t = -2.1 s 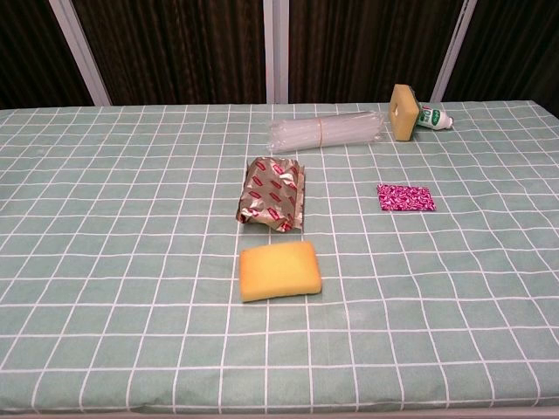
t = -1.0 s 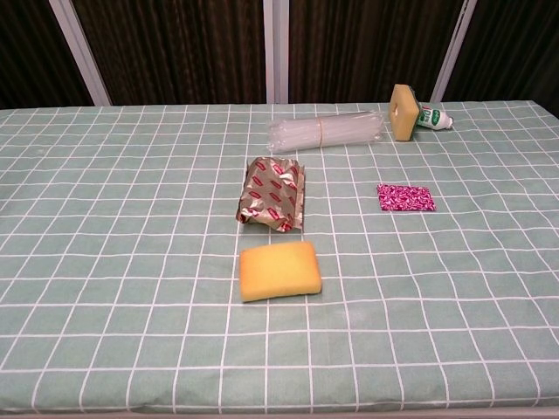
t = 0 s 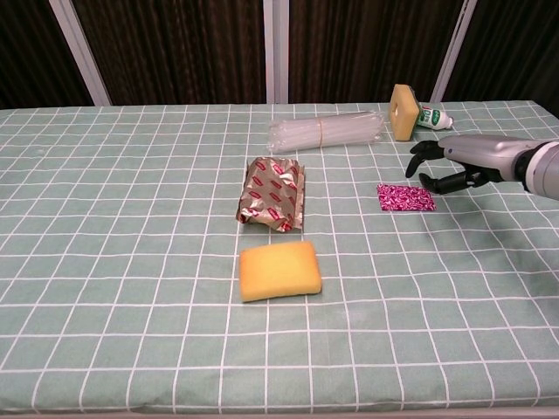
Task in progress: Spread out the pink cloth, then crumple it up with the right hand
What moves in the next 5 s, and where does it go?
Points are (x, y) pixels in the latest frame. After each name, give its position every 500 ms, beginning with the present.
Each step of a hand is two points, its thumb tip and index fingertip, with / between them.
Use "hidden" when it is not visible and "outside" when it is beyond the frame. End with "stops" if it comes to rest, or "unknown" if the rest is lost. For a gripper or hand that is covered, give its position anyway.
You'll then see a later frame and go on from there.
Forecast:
pink patterned card: (406, 197) (405, 198) (415, 216) (425, 239) stops
pink patterned card: (406, 198) (406, 198) (411, 208) (411, 209) (412, 210) (424, 214) (459, 216) (480, 221) stops
right robot hand: (421, 175)/(408, 175) (408, 192)/(397, 193) (419, 212)/(404, 209) (438, 235)/(418, 230) (422, 203)/(407, 199) (419, 215)/(407, 210) (460, 219)/(445, 213) (477, 208)/(460, 196) (453, 188)/(433, 152) (428, 204)/(405, 174) (417, 211)/(397, 183)

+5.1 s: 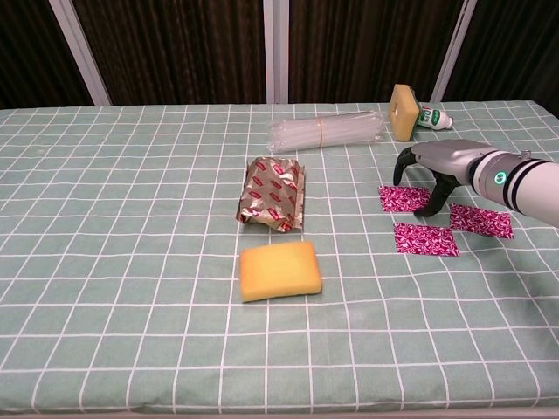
pink patterned card: (406, 199) (405, 199) (403, 196) (410, 185) (431, 227) (424, 231) (422, 234) (424, 235) stops
right robot hand: (415, 213)/(396, 184) (412, 213)/(393, 186) (410, 209)/(392, 182) (419, 197)/(403, 172) (443, 241)/(424, 211) (434, 244)/(416, 216) (429, 249)/(413, 219) (431, 250)/(415, 219) (436, 251)/(418, 219) (441, 248)/(417, 205) (486, 237)/(474, 200)

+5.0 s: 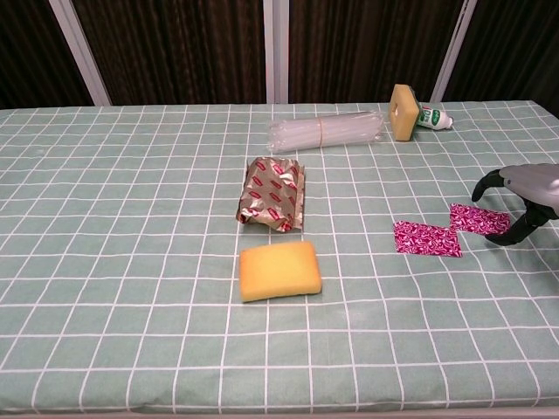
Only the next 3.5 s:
pink patterned card: (480, 221) (480, 221) (480, 221) (469, 212) (440, 216) (425, 235) (428, 239) (428, 239)
right robot hand: (486, 237)/(474, 200) (482, 238)/(473, 205) (480, 238)/(473, 207) (470, 228)/(461, 197) (445, 233)/(431, 200) (432, 252)/(416, 219) (435, 257)/(418, 223) (449, 238)/(428, 200)

